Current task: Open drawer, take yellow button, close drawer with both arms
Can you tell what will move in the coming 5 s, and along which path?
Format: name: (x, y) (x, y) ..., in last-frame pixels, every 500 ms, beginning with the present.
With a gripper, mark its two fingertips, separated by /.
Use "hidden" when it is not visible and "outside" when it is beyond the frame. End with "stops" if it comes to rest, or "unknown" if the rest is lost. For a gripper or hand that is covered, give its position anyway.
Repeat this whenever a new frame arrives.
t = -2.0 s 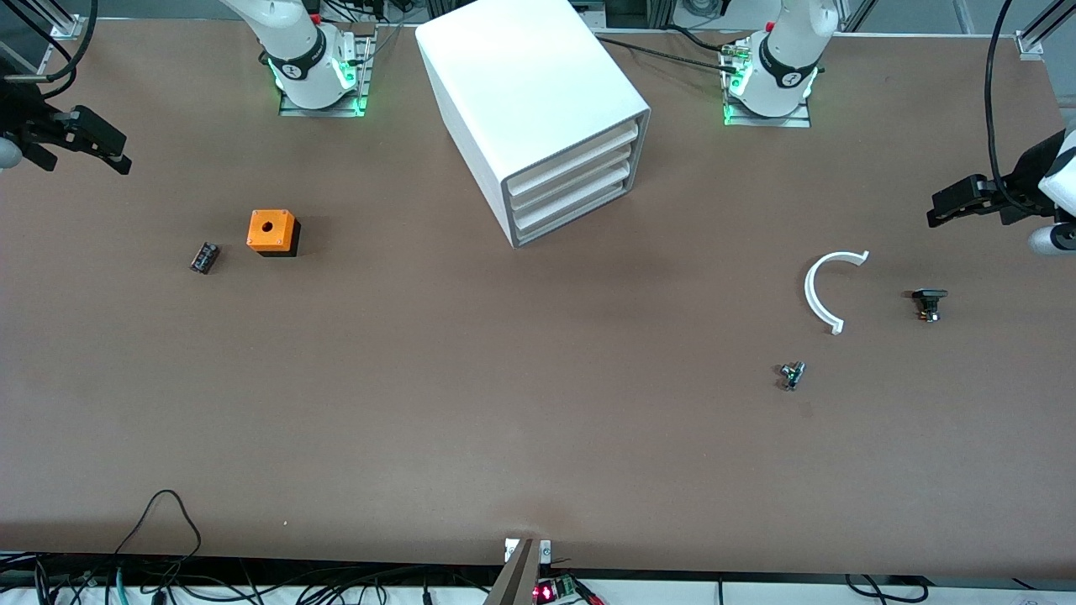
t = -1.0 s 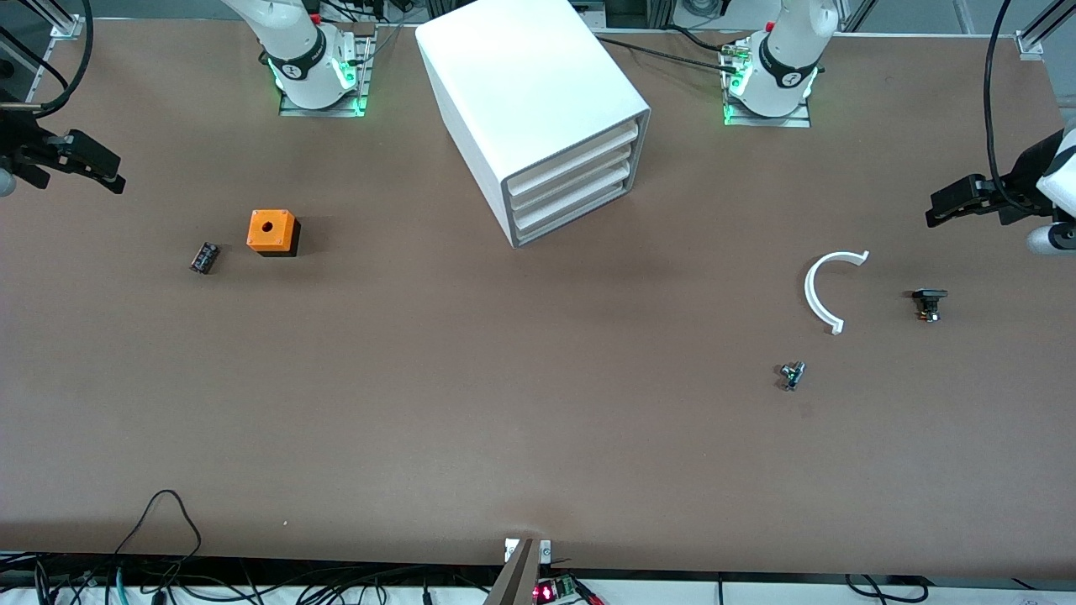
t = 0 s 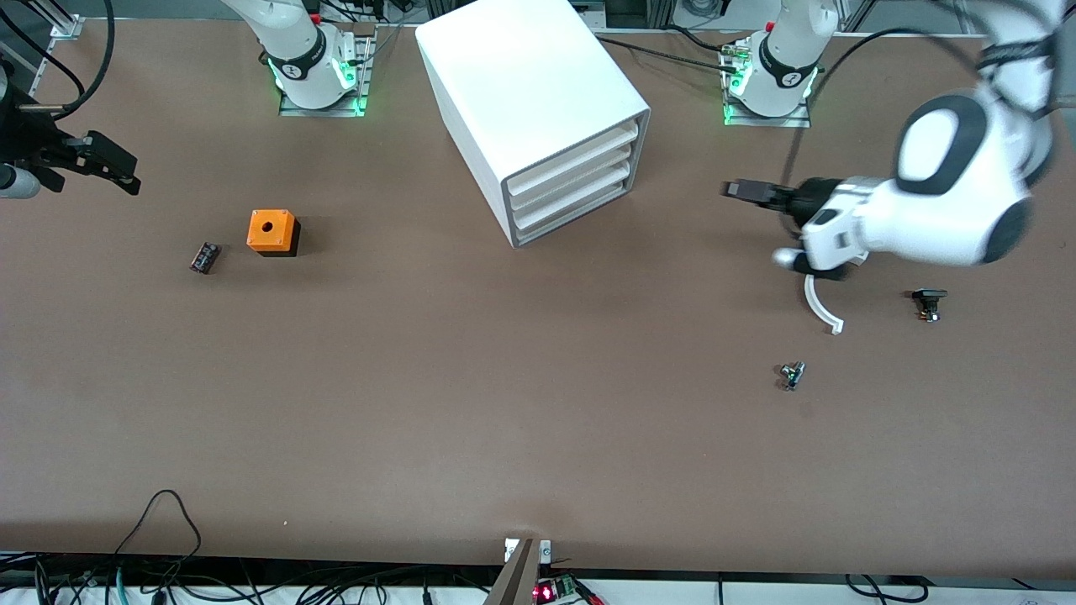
white top drawer: (550, 113) (550, 113) (550, 113) (552, 117) (565, 140) (602, 200) (607, 210) stops
yellow button with black body: hidden hidden hidden hidden (565, 166) (600, 227) (606, 237) stops
robot's left gripper: (726, 188)/(763, 200) (632, 150)/(658, 163) (598, 140)/(624, 152) (598, 133)/(612, 139) (614, 165)/(622, 168) (655, 223)/(661, 226) (711, 266)/(743, 279) (836, 255)/(892, 271) (906, 204)/(977, 210) (915, 210)/(985, 210) (926, 209)/(995, 208)
robot's right gripper: (63, 186)/(133, 189) (85, 200)/(154, 201) (104, 205)/(172, 204) (127, 221)/(194, 218) (169, 225)/(235, 216) (226, 226)/(285, 208) (337, 232)/(389, 196) (485, 226)/(516, 176) (561, 241)/(568, 188) (598, 241)/(596, 192) (603, 251)/(595, 204)

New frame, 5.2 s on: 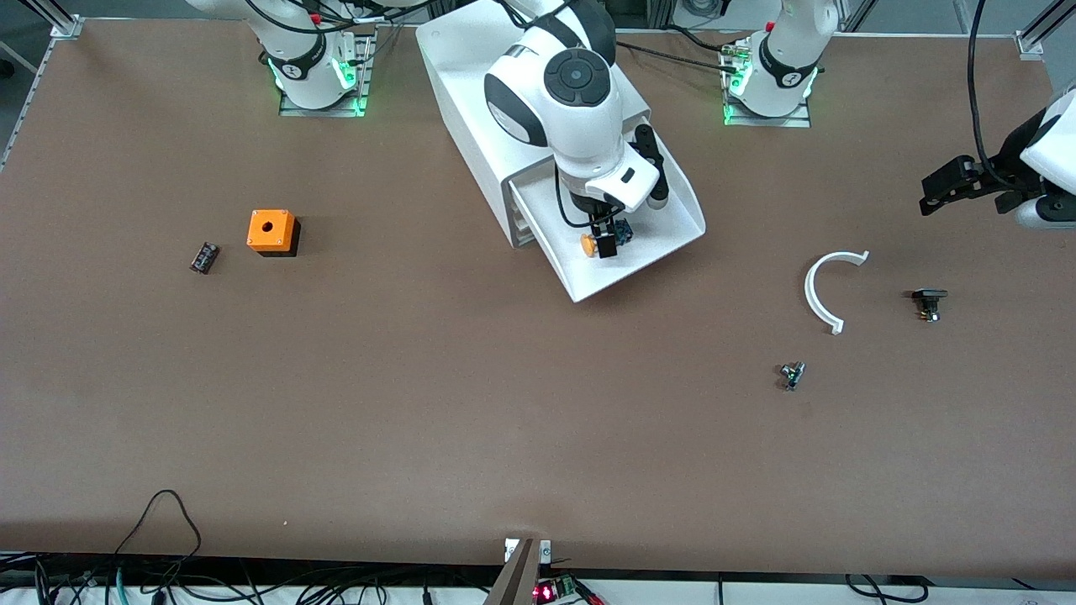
white top drawer: (607, 210) (607, 210) (607, 210) (607, 210) (607, 210) (607, 210) (587, 177) (567, 142) (550, 113) stops
yellow button with black body: (607, 237) (607, 237) (610, 235) (595, 235) (506, 265) (381, 312) (341, 313) (304, 312) (273, 311) stops
robot's left gripper: (925, 209)/(995, 208) (926, 209)/(995, 208) (928, 211)/(999, 210) (894, 220)/(963, 220) (739, 285)/(790, 271) (668, 277)/(710, 257) (609, 227)/(654, 215) (577, 184)/(623, 180) (577, 184)/(623, 179) (651, 257)/(697, 243) (783, 248)/(842, 239)
robot's right gripper: (606, 253)/(597, 207) (611, 251)/(603, 219) (611, 248)/(605, 227) (609, 248)/(604, 226) (501, 291)/(514, 267) (361, 318)/(385, 302) (278, 319)/(303, 310) (259, 325)/(281, 316) (259, 314)/(280, 306) (252, 312)/(285, 300) (259, 309)/(305, 295)

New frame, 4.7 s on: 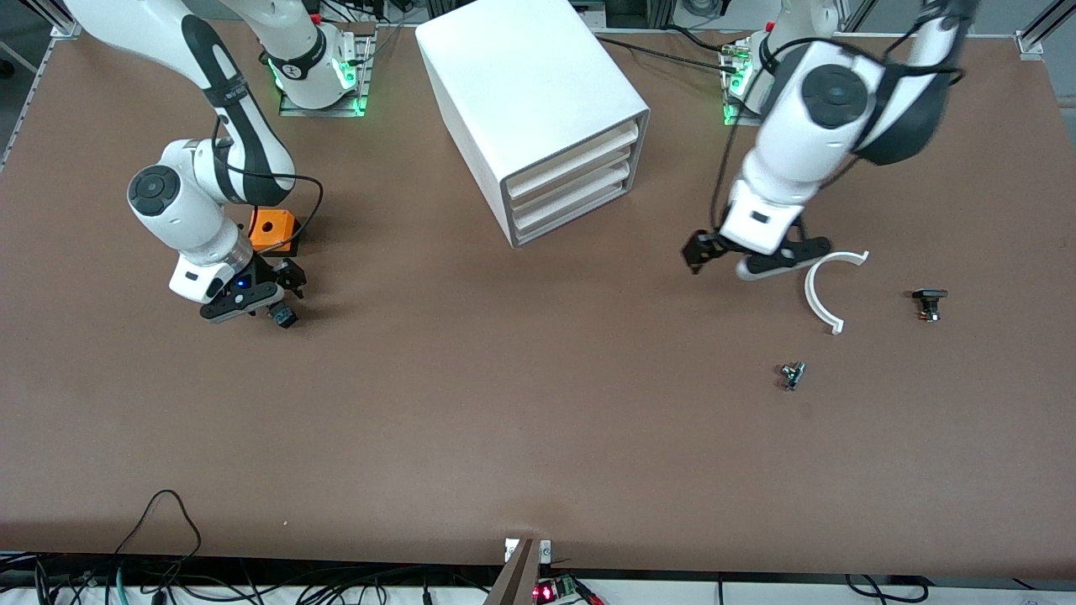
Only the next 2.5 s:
robot's left gripper: (693, 268)/(742, 255) (821, 232)/(883, 224) (877, 191)/(947, 184) (877, 200)/(944, 192) (884, 204)/(951, 195) (888, 206)/(955, 196)
robot's right gripper: (252, 312)/(295, 296) (263, 304)/(311, 291) (228, 257)/(284, 254) (165, 238)/(229, 239) (68, 231)/(135, 240) (35, 224)/(104, 235)

